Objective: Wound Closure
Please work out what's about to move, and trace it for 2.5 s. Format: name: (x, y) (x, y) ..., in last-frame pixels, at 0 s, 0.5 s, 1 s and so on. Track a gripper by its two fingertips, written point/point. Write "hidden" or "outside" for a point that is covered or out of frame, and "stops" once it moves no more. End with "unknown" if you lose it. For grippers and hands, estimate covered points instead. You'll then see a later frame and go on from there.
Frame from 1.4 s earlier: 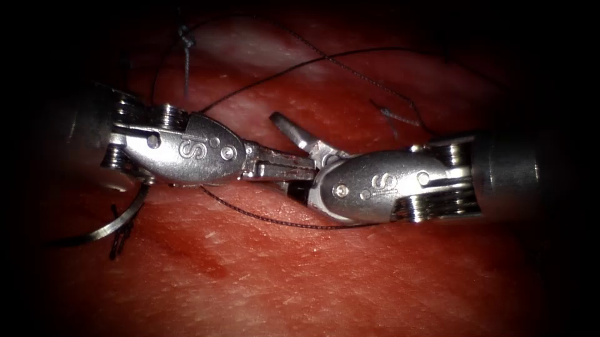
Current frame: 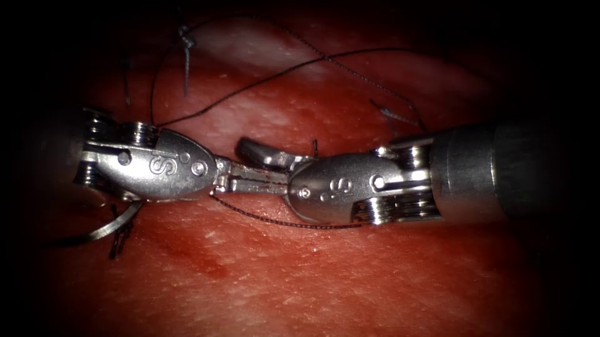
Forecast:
black suture thread: (302, 124) (302, 124) (302, 122) (286, 162) (297, 163) (298, 164)
left gripper: (295, 180)/(294, 189) (256, 170)/(255, 181) (258, 149)/(258, 158) (196, 122)/(207, 199) (236, 139)/(243, 207) (272, 148)/(277, 225)
right gripper: (238, 145)/(232, 182) (318, 131)/(290, 194) (362, 147)/(330, 209) (360, 150)/(327, 214) (401, 142)/(365, 214) (431, 145)/(402, 222)

